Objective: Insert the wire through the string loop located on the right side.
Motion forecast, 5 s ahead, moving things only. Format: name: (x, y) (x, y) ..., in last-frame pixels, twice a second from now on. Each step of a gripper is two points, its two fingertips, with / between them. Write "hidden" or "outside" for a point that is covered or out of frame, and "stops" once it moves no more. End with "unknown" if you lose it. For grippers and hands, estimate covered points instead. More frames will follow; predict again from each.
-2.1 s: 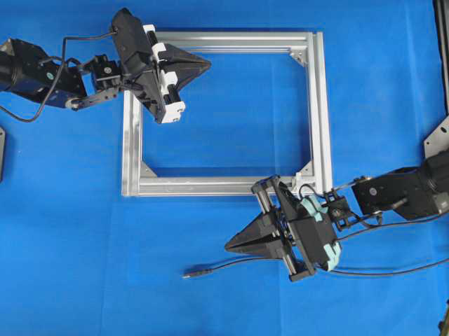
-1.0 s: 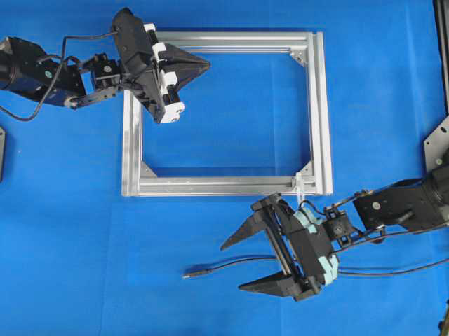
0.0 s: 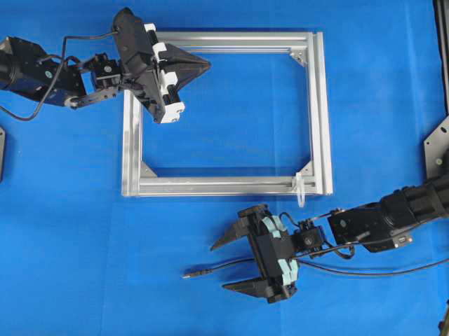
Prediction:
black wire with plug: (316, 267) (316, 267) (315, 267) (314, 266) (316, 266) (316, 266) (320, 262) (331, 253) (343, 244) (366, 227) (382, 215)
robot's right gripper: (221, 292)/(209, 248) (218, 276)/(214, 262) (216, 270)/(216, 269) (217, 272)/(216, 271) (219, 272)/(219, 271) (219, 272)/(219, 271) (219, 271)/(219, 270) (219, 272)/(219, 271) (251, 259)/(251, 258) (324, 235)/(324, 234) (356, 223)/(355, 222)

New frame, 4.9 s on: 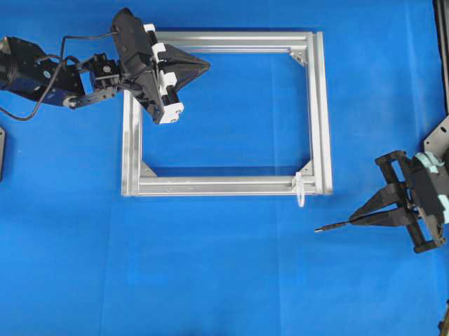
black wire with plug: (382, 216) (382, 211) (379, 183) (378, 183) (378, 183) (378, 183) (378, 183) (375, 183) (368, 185) (359, 188) (359, 188)
robot's left gripper: (202, 71)/(203, 74) (202, 71)/(203, 74) (202, 71)/(203, 74) (202, 71)/(203, 74) (202, 71)/(203, 74) (202, 71)/(203, 74) (202, 71)/(203, 74) (202, 71)/(203, 74) (202, 72)/(203, 74) (204, 78)/(205, 81) (211, 139)/(212, 142)
robot's right gripper: (355, 223)/(354, 222) (353, 216)/(353, 215) (346, 187)/(346, 186) (346, 186)/(346, 185) (346, 186)/(346, 185) (346, 186)/(346, 185) (346, 186)/(346, 185) (344, 186)/(343, 185) (316, 190)/(315, 188) (305, 187)/(305, 186) (305, 187)/(305, 186)

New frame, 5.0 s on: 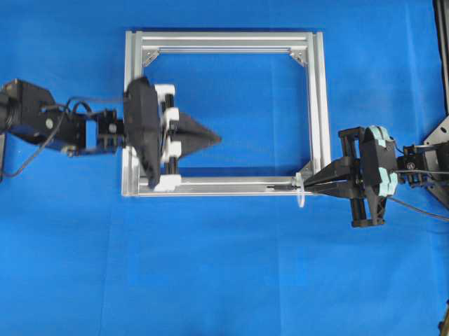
robot's left gripper: (212, 142)/(212, 145) (206, 194)/(206, 197) (248, 189)/(247, 192) (277, 186)/(277, 190) (285, 168)/(282, 217) (281, 171)/(279, 217) (277, 173)/(275, 218) (277, 174)/(275, 218) (277, 186)/(276, 206) (278, 192)/(278, 199) (278, 192)/(278, 199)
robot's right gripper: (305, 187)/(305, 186) (305, 187)/(305, 186) (305, 188)/(305, 186) (305, 187)/(305, 186) (305, 187)/(305, 186) (305, 187)/(305, 186) (305, 188)/(305, 187) (305, 187)/(305, 186) (305, 187)/(305, 186) (306, 188)/(305, 187) (307, 206)/(304, 170)

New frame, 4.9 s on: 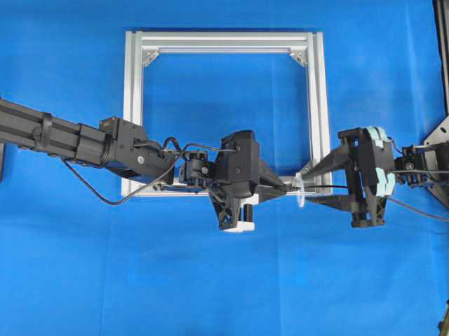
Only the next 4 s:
black wire with plug: (359, 189) (351, 190) (321, 196) (283, 198) (267, 195) (269, 194) (275, 189) stops
robot's left gripper: (278, 192)/(278, 199) (274, 193)/(273, 200) (209, 185)/(208, 192) (128, 178)/(127, 185) (90, 172)/(88, 179) (92, 175)/(90, 182) (93, 158)/(85, 200) (101, 152)/(91, 198) (96, 138)/(88, 185)
robot's right gripper: (306, 199)/(305, 176) (308, 212)/(304, 165) (307, 212)/(304, 165) (307, 212)/(304, 166) (308, 213)/(305, 166) (308, 213)/(305, 166) (308, 213)/(305, 166) (314, 210)/(309, 161) (320, 204)/(313, 152)

